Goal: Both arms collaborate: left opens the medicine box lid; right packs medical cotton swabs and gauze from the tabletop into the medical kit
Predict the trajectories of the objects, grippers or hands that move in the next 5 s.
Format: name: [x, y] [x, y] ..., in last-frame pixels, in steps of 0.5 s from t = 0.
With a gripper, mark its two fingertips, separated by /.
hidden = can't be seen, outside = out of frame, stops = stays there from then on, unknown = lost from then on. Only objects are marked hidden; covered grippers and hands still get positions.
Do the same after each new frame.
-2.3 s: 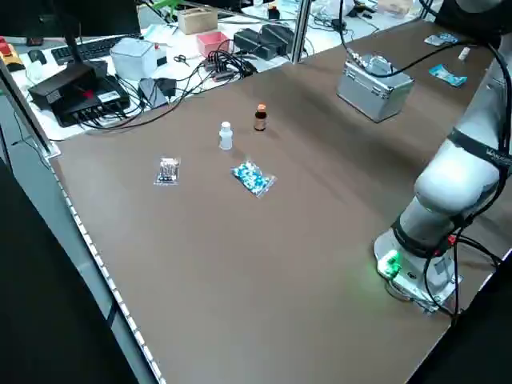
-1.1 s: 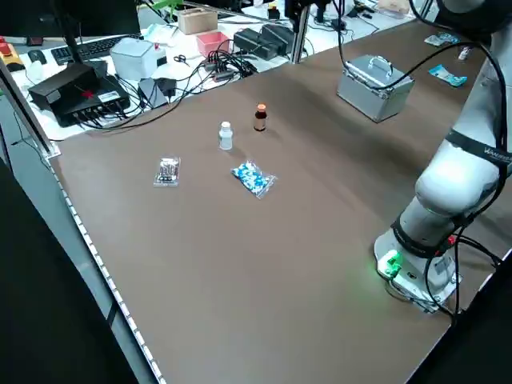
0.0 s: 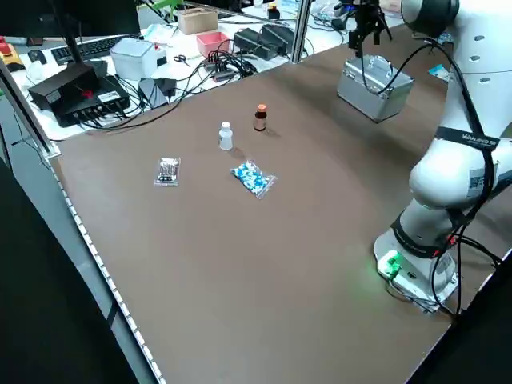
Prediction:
left gripper: [358, 57]/[378, 44] [364, 59]/[384, 47] [369, 61]/[390, 50] [373, 63]/[393, 54] [375, 64]/[388, 59] [377, 66]/[383, 64] [377, 64]/[381, 62] [374, 62]/[378, 60] [367, 61]/[372, 60] [362, 60]/[367, 60] [377, 67]/[383, 64]

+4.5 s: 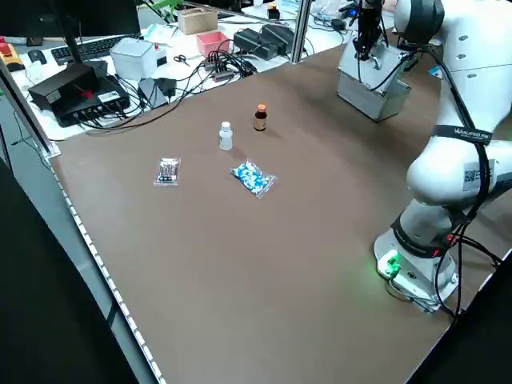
left gripper: [361, 60]/[366, 59] [376, 67]/[382, 64] [391, 73]/[398, 69] [396, 65]/[406, 62] [395, 47]/[410, 47] [394, 29]/[414, 32] outside outside outside outside outside

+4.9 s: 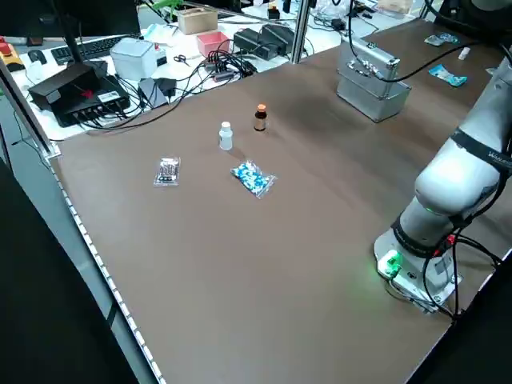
blue cotton swab packet: [447, 75] [447, 75] [447, 75] [448, 75] [447, 73] [435, 53] [421, 49] [407, 59] [393, 69] hidden hidden
right gripper: outside outside [445, 69]/[454, 65] [446, 73]/[453, 70] [446, 74]/[450, 72] [433, 54]/[437, 52] [420, 50]/[424, 47] [405, 59]/[409, 57] [391, 68]/[395, 66] [384, 70]/[391, 69] [381, 68]/[393, 68]

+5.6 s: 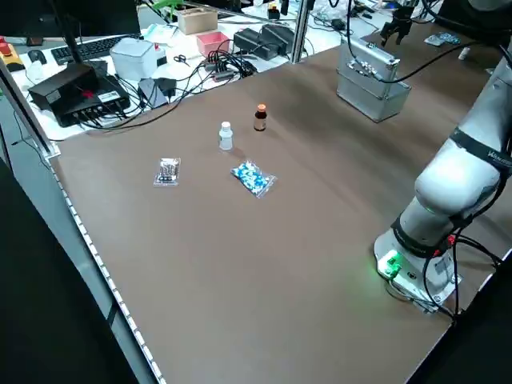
right gripper: [382, 46]/[398, 45] [383, 57]/[395, 57] [384, 68]/[392, 68] [383, 76]/[390, 76] [381, 70]/[387, 71] [378, 64]/[385, 65] [378, 64]/[385, 65] [378, 64]/[387, 65] [377, 58]/[390, 61] [375, 52]/[393, 56] outside

